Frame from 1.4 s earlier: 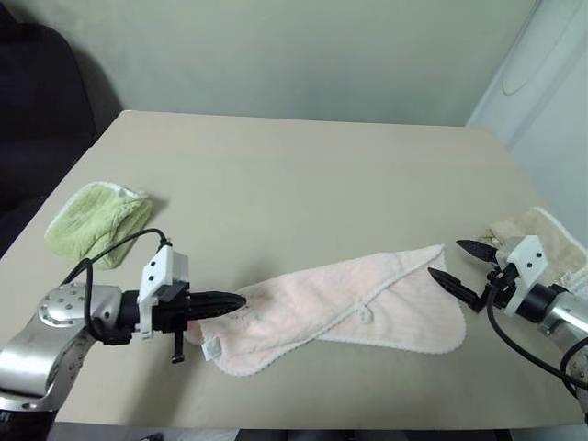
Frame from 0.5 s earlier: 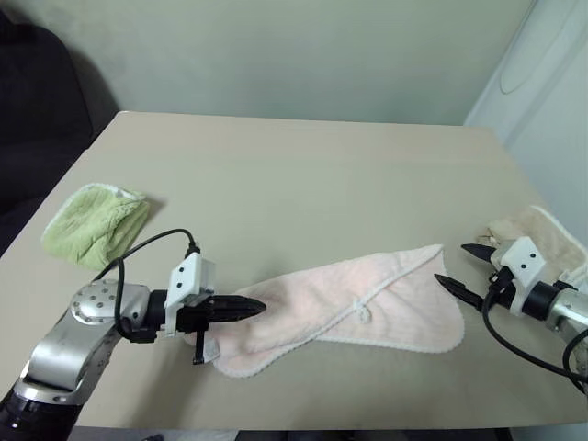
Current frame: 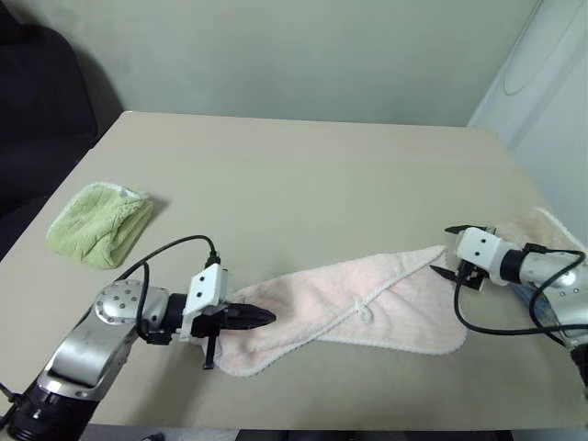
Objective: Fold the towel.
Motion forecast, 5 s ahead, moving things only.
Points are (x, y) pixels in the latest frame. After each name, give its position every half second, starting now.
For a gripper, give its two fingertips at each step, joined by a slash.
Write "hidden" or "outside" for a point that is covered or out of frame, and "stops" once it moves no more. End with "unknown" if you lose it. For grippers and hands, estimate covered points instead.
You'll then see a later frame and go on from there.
pink towel: (338, 310) (338, 310) (338, 310) (338, 310) (339, 310) (340, 310) (341, 308) (334, 292) (344, 173) (347, 228) (345, 278)
left gripper: (276, 316)/(276, 319) (263, 322)/(258, 338) (251, 327)/(240, 358) (238, 339)/(222, 379) (240, 350)/(230, 375) (242, 361)/(238, 372) (251, 353)/(250, 356) (254, 228)/(255, 231) (218, 93)/(220, 96) (208, 182)/(209, 185) (202, 268)/(204, 271)
right gripper: (445, 230)/(429, 266) (437, 233)/(427, 258) (430, 237)/(425, 250) (422, 242)/(423, 245) (421, 245)/(422, 250) (420, 249)/(422, 254) (421, 250)/(423, 255) (451, 233)/(451, 238) (508, 151)/(505, 155) (499, 237)/(496, 243) (495, 308)/(492, 315)

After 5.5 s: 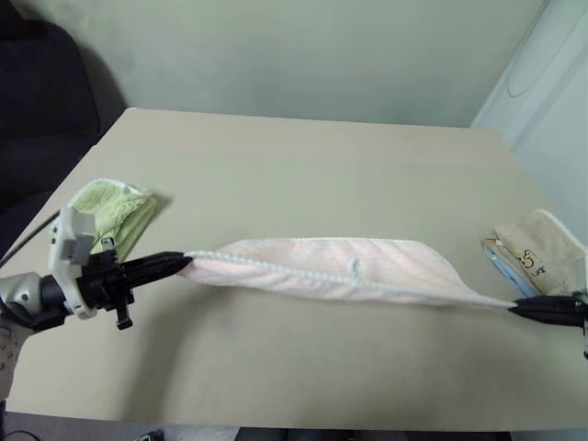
pink towel: (345, 272) (331, 177) (322, 196) (317, 234) (313, 273) (312, 279) stops
left gripper: (189, 256)/(192, 259) (173, 95)/(175, 97) (166, 156)/(168, 159) (171, 197)/(173, 199) (176, 237)/(178, 240) (184, 248)/(186, 251) (190, 250)/(197, 258) (155, 232)/(178, 243) (207, 217)/(229, 231) (270, 209)/(288, 226) (275, 219)/(294, 234)
right gripper: (513, 302)/(508, 309) (515, 160)/(511, 166) (495, 211)/(491, 217) (475, 232)/(471, 237) (454, 253)/(451, 258) (439, 254)/(437, 259) (428, 251)/(426, 260) (457, 232)/(448, 252) (455, 262)/(449, 270) (446, 300)/(443, 292) (446, 323)/(433, 299)

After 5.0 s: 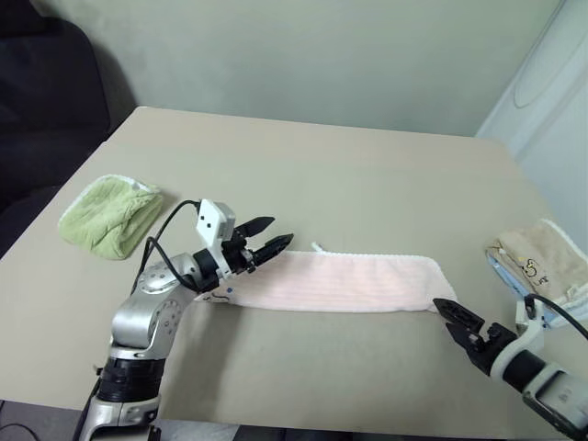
pink towel: (314, 281) (312, 280) (331, 282) (372, 277) (327, 280) (323, 282) stops
left gripper: (275, 219)/(294, 234) (276, 217)/(295, 232) (276, 218)/(295, 234) (278, 219)/(297, 234) (282, 218)/(301, 233) (280, 219)/(300, 233) (279, 218)/(299, 232) (277, 217)/(297, 232) (232, 282)/(244, 280) (231, 311)/(240, 300) (243, 293)/(252, 279)
right gripper: (446, 323)/(433, 299) (427, 290)/(419, 266) (448, 294)/(443, 281) (490, 265)/(487, 257) (378, 272)/(376, 268) (361, 289)/(359, 288) (369, 271)/(367, 272) (377, 254)/(376, 255) (364, 268)/(363, 270) (355, 248)/(354, 250) (357, 232)/(356, 234)

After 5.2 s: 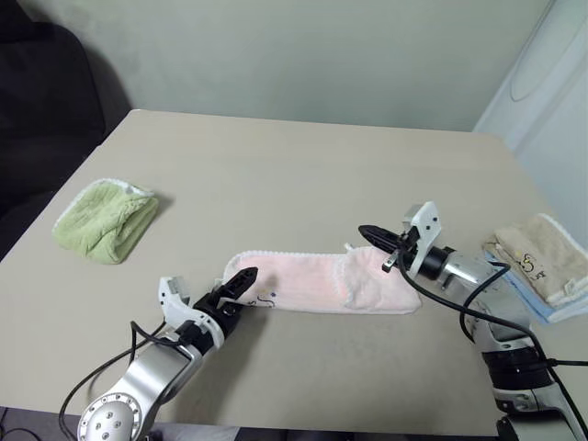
pink towel: (323, 281) (339, 277) (359, 273) (376, 273) (384, 277) (391, 280) (391, 280) (391, 280) (391, 280) (393, 280) (399, 281)
left gripper: (248, 283)/(257, 267) (287, 274)/(294, 265) (335, 264)/(339, 260) (377, 261)/(384, 265) (395, 264)/(410, 281) (404, 265)/(423, 289) (381, 260)/(382, 262) (379, 276)/(380, 277) (362, 276)/(364, 274) (355, 286)/(360, 279) (383, 281)/(390, 276)
right gripper: (359, 226)/(358, 228) (384, 211)/(383, 213) (413, 196)/(411, 197) (434, 192)/(431, 194) (445, 197)/(443, 198) (445, 210)/(442, 211) (395, 256)/(393, 258) (388, 274)/(387, 276) (410, 242)/(394, 253) (429, 210)/(397, 231) (429, 205)/(396, 224)

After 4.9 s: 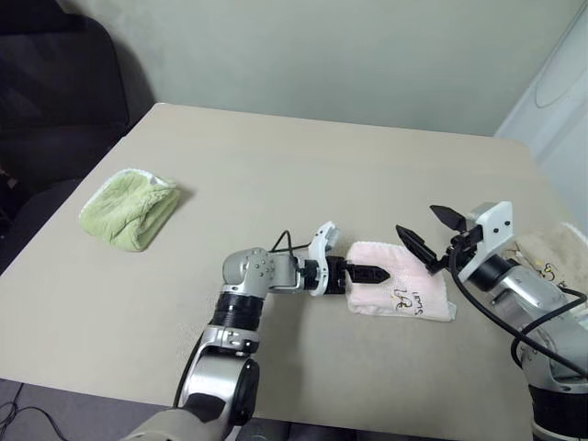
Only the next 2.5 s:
pink towel: (398, 281) (405, 281) (355, 218) (257, 186) (179, 194) (116, 199)
left gripper: (383, 282)/(390, 276) (384, 278)/(387, 276) (337, 216)/(340, 212) (243, 188)/(246, 182) (168, 199)/(170, 192) (98, 214)/(96, 193)
right gripper: (429, 206)/(396, 225) (431, 199)/(396, 218) (468, 180)/(428, 193) (478, 178)/(437, 187) (454, 187)/(416, 198) (432, 195)/(397, 208)

